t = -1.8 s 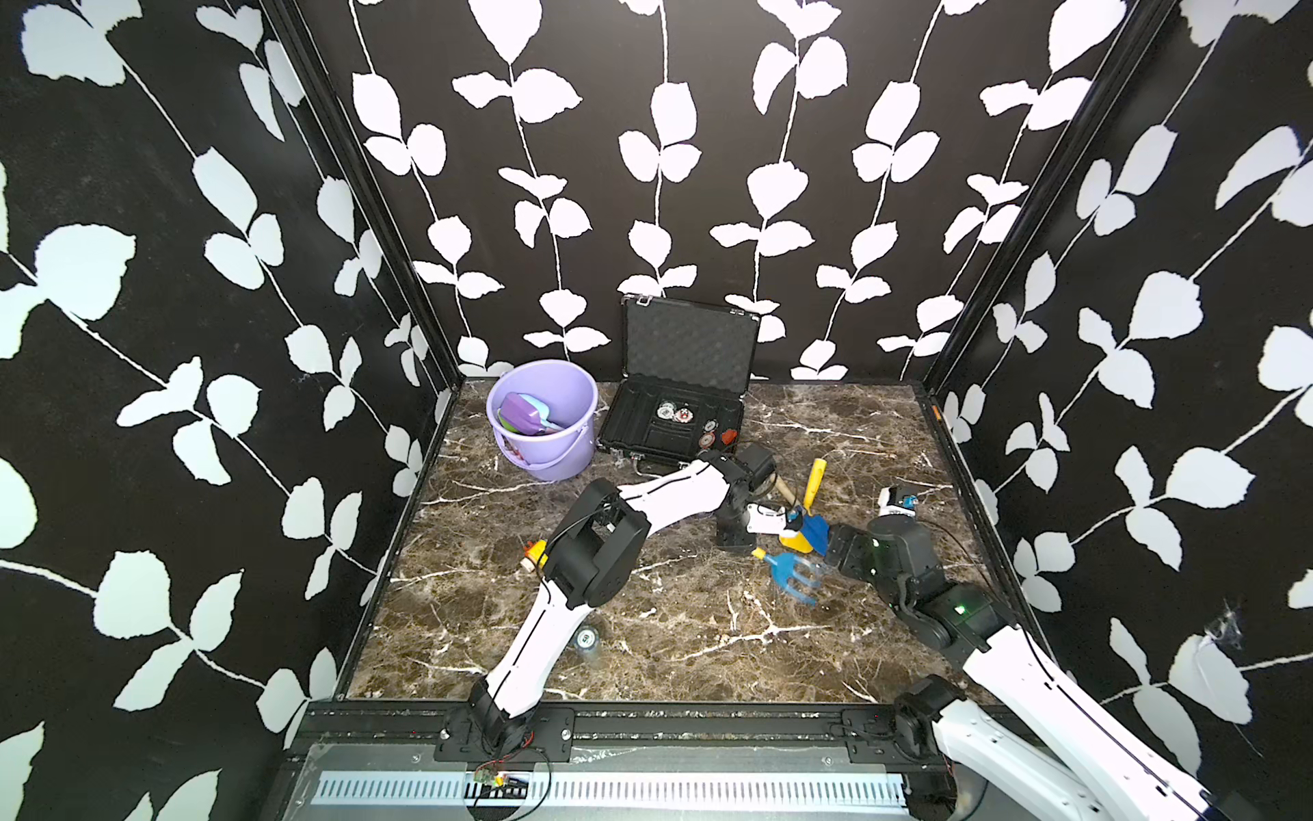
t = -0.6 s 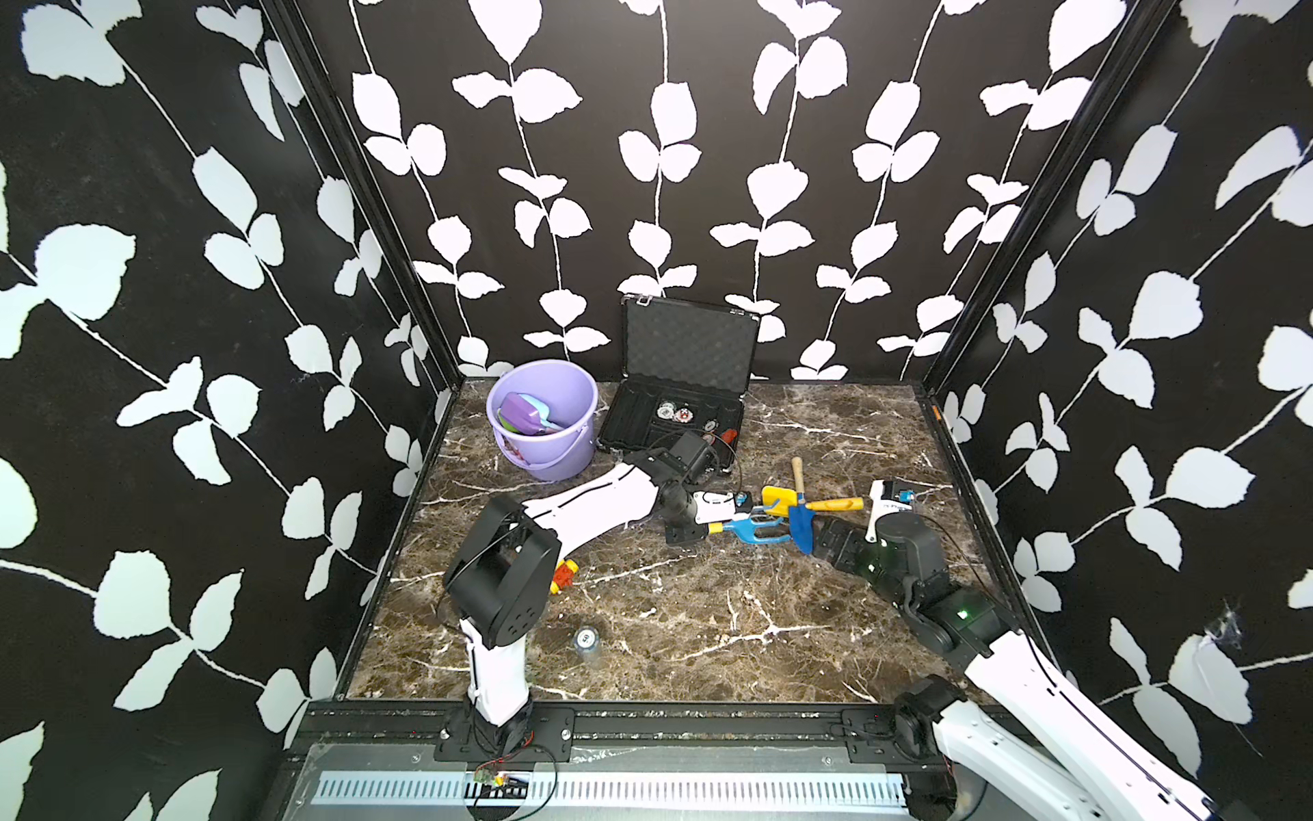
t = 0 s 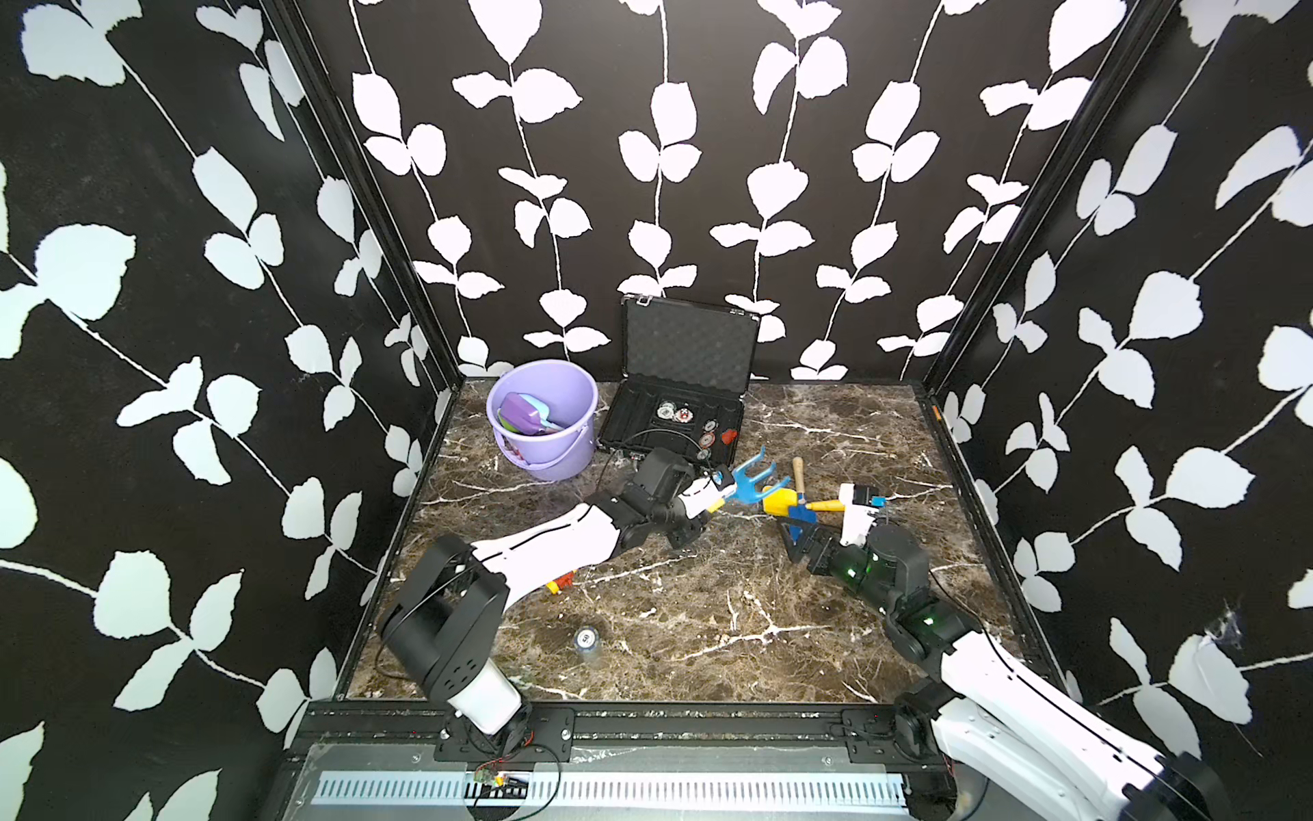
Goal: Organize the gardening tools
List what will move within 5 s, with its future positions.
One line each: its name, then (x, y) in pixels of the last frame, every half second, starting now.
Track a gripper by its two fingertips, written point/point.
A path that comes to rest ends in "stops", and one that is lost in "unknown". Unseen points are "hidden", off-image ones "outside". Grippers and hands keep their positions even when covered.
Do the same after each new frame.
blue hand rake with yellow handle: (739, 493) (747, 470) (749, 466) (746, 469) (741, 473) (730, 495) (720, 509) (712, 505) (694, 487) (677, 468) (650, 441)
robot's left gripper: (705, 508)/(710, 517) (723, 492)/(731, 500) (728, 492)/(735, 500) (729, 492)/(737, 500) (718, 493)/(740, 519) (693, 469)/(715, 488) (698, 457)/(712, 470) (699, 456)/(706, 463) (702, 459)/(702, 460) (688, 450)/(689, 451) (641, 418)/(642, 419)
robot's right gripper: (778, 520)/(809, 526) (735, 509)/(756, 506) (727, 490)/(746, 486) (728, 480)/(733, 478) (725, 484)/(731, 482) (720, 506)/(725, 503) (708, 520)/(712, 516) (700, 520)/(703, 516) (694, 520)/(698, 516) (693, 524)/(712, 507) (716, 518)/(749, 498)

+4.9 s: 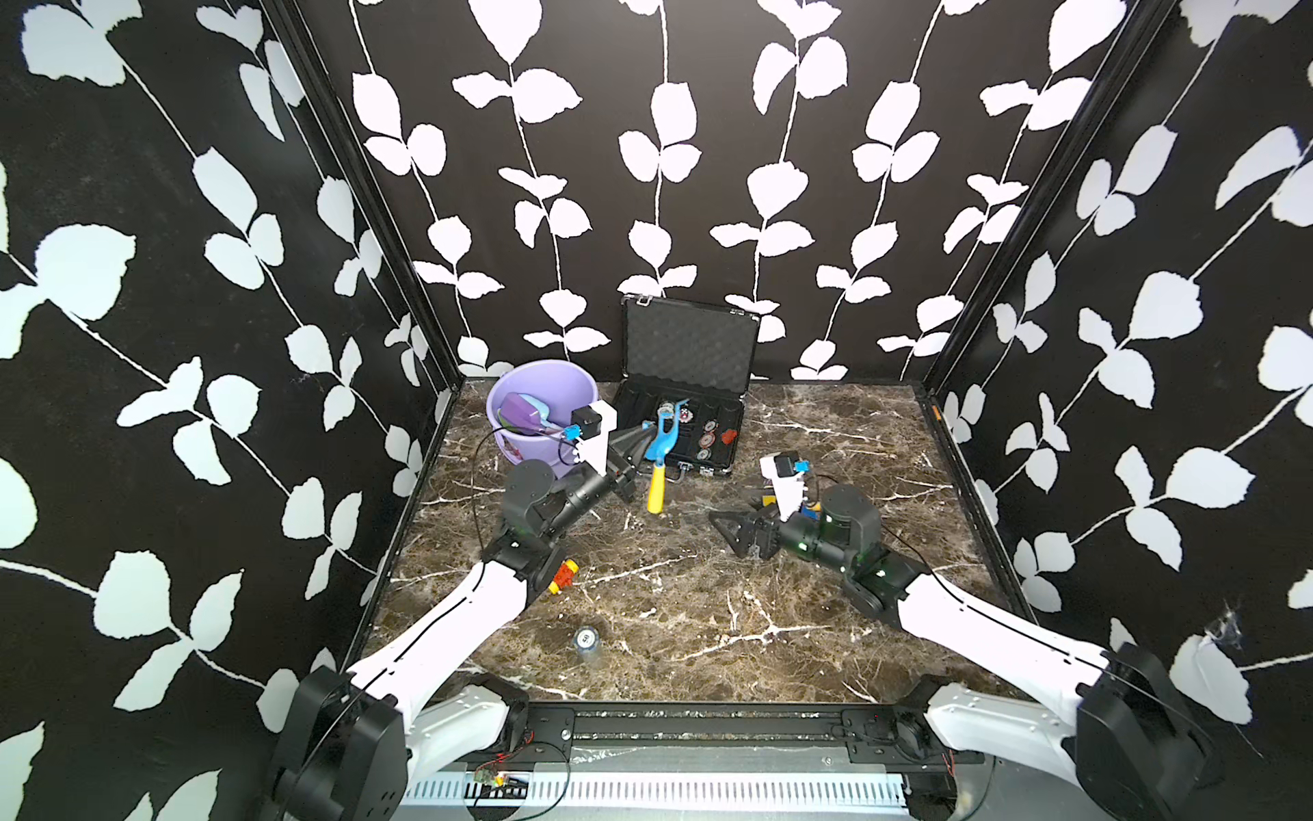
blue hand rake with yellow handle: (663, 454) (598, 389) (560, 379) (543, 390) (541, 405) (531, 410) stops
robot's left gripper: (651, 426)/(652, 427) (592, 380)/(594, 380) (540, 358)/(542, 358) (541, 373)/(542, 373) (539, 382)/(546, 382) (519, 382)/(553, 381) (504, 375)/(554, 372) (512, 384)/(561, 379) (534, 416)/(576, 411) (586, 433)/(625, 435) (673, 472)/(706, 487)
robot's right gripper: (709, 517)/(740, 497) (742, 518)/(782, 503) (762, 517)/(808, 507) (789, 523)/(841, 524) (807, 520)/(855, 531) (801, 490)/(839, 498) (789, 475)/(817, 479) (786, 476)/(808, 478) (793, 469)/(800, 470) (802, 467)/(811, 469) (813, 463)/(821, 468)

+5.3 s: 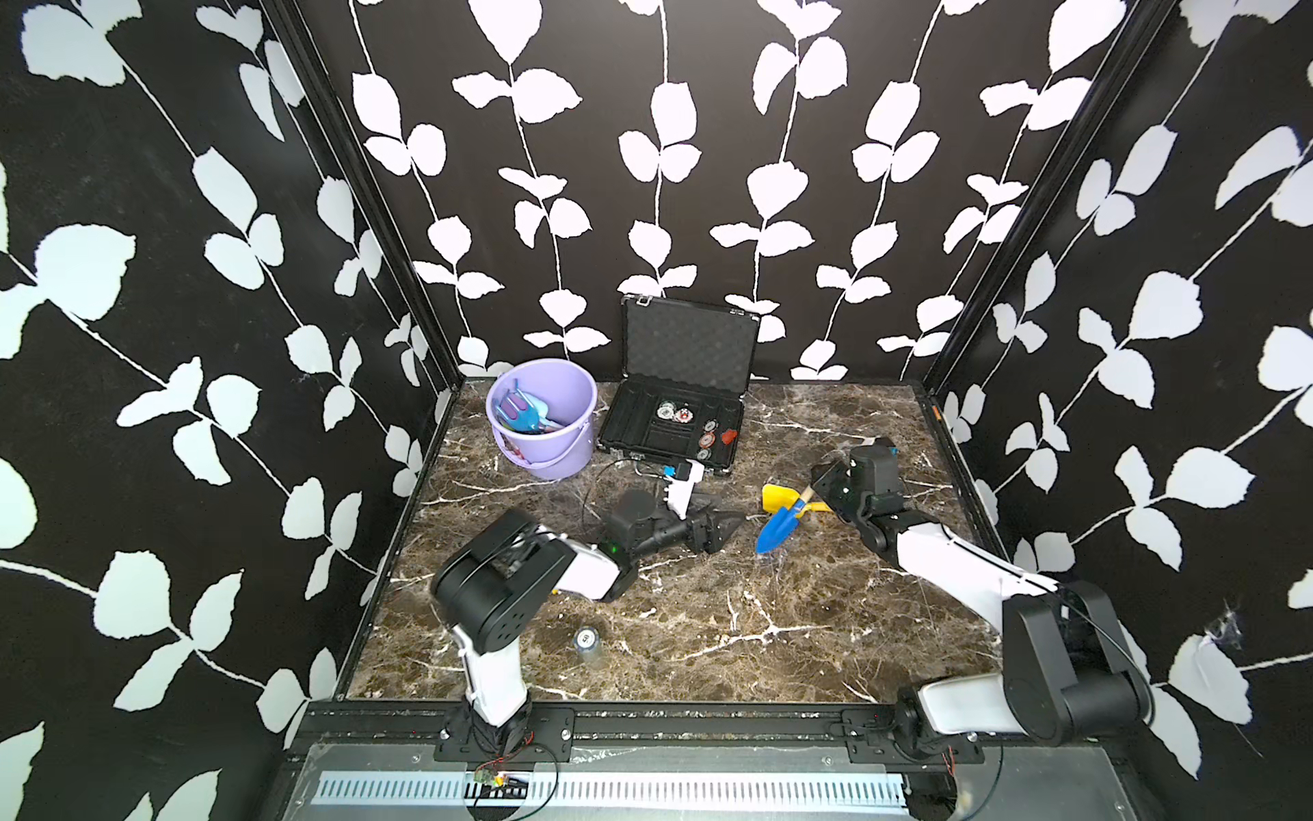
blue trowel with wooden handle: (788, 517) (788, 505) (784, 505) (775, 496) (755, 493) (734, 520) (726, 540) (724, 547) (724, 539) (725, 525) (725, 515)
robot's left gripper: (722, 500)/(745, 517) (752, 500)/(771, 519) (754, 508)/(767, 521) (766, 526)/(767, 526) (726, 508)/(726, 509) (704, 544)/(704, 545) (695, 552)/(695, 553) (697, 560)/(697, 561) (699, 521)/(709, 541) (687, 504)/(702, 524) (698, 480)/(711, 499)
robot's right gripper: (815, 469)/(821, 475) (826, 458)/(831, 465) (826, 461)/(829, 468) (823, 468)/(827, 475) (802, 493)/(833, 503) (767, 529)/(795, 503) (740, 558)/(760, 523) (738, 557)/(752, 529) (738, 553)/(743, 542) (737, 540)/(742, 532) (726, 543)/(731, 535)

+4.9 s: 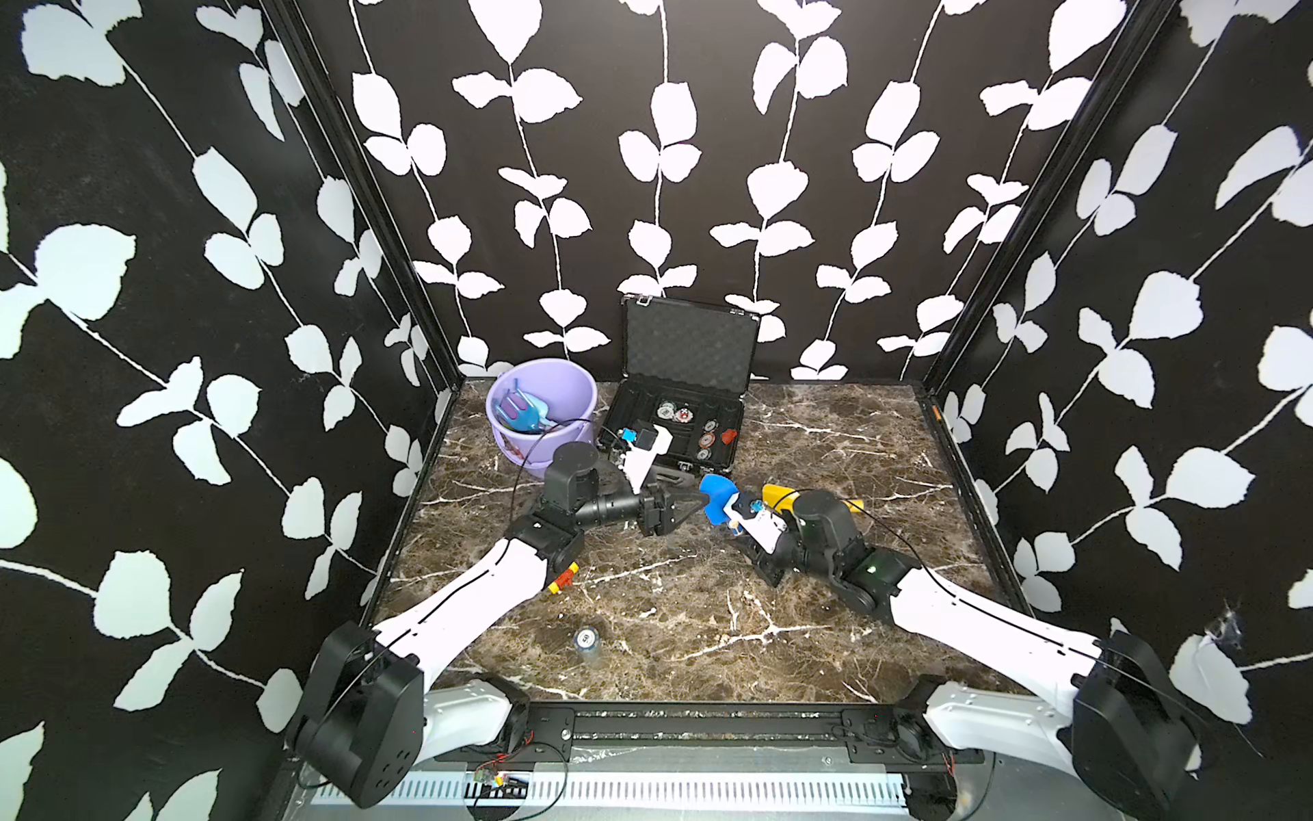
blue trowel with wooden handle: (726, 513) (722, 521) (720, 521) (705, 511) (648, 448) (578, 403) (539, 393) (542, 390) (551, 395) stops
robot's left gripper: (693, 480)/(707, 499) (708, 477)/(715, 491) (710, 490)/(712, 494) (703, 495)/(704, 496) (649, 434)/(650, 435) (588, 352)/(590, 353) (539, 341)/(541, 342) (538, 349)/(539, 349) (545, 359)/(546, 359) (551, 362)/(552, 362) (555, 379)/(556, 379)
robot's right gripper: (727, 542)/(732, 534) (722, 549)/(727, 541) (721, 549)/(726, 541) (717, 553)/(733, 526) (735, 522)/(779, 489) (803, 484)/(858, 479) (815, 487)/(868, 489) (812, 489)/(862, 494) (811, 492)/(858, 501) (804, 488)/(846, 498) (802, 484)/(843, 494)

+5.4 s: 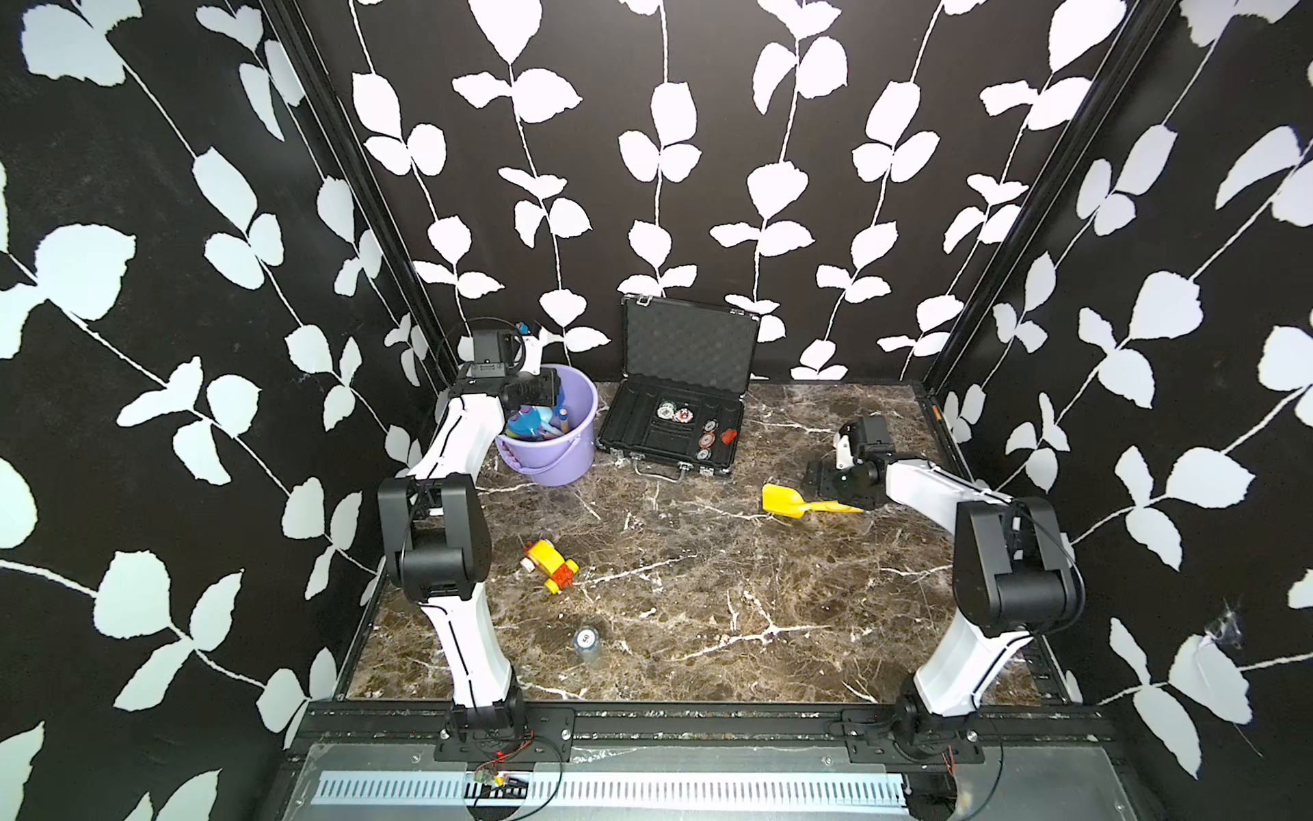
yellow toy shovel: (812, 503) (812, 505) (808, 511) (804, 513) (802, 515) (798, 517) (791, 519) (783, 516) (763, 507) (742, 499) (725, 505)
robot's left gripper: (554, 381)/(559, 382) (538, 376)/(568, 378) (522, 377)/(568, 377) (534, 402)/(577, 397) (579, 435)/(618, 432) (578, 450)/(615, 441) (576, 454)/(613, 443) (576, 456)/(614, 444) (607, 454)/(649, 449) (667, 462)/(706, 465) (683, 466)/(712, 470)
robot's right gripper: (802, 485)/(843, 495) (803, 489)/(843, 499) (807, 515)/(842, 524) (802, 530)/(832, 535) (801, 546)/(824, 546) (800, 547)/(813, 546) (792, 551)/(804, 549) (784, 548)/(796, 546) (772, 544)/(783, 543) (746, 541)/(757, 537) (733, 547)/(743, 540)

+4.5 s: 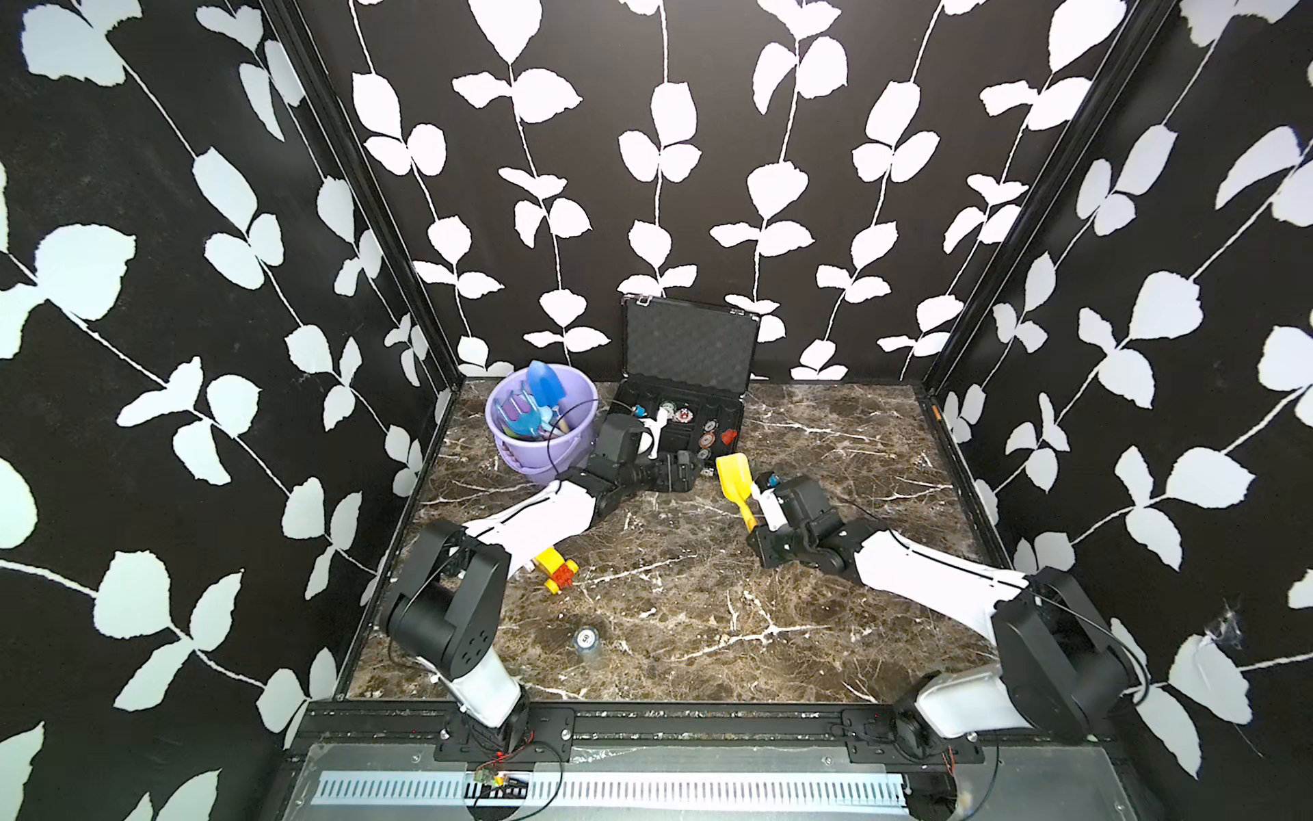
yellow toy shovel: (743, 499) (726, 505) (724, 497) (724, 497) (708, 493) (636, 439) (572, 423) hidden hidden hidden hidden
robot's left gripper: (663, 463)/(703, 465) (681, 465)/(712, 470) (694, 476)/(713, 482) (709, 479)/(714, 480) (691, 465)/(694, 466) (607, 412)/(611, 413) (534, 375)/(538, 376) (527, 374)/(531, 375) (538, 398)/(541, 399) (543, 416)/(546, 416) (528, 408)/(555, 412)
robot's right gripper: (748, 542)/(759, 538) (733, 546)/(744, 539) (738, 543)/(748, 535) (739, 546)/(752, 536) (735, 546)/(767, 523) (758, 533)/(809, 512) (784, 523)/(840, 511) (800, 516)/(858, 510) (803, 516)/(862, 511) (806, 519)/(865, 516) (809, 524)/(868, 522)

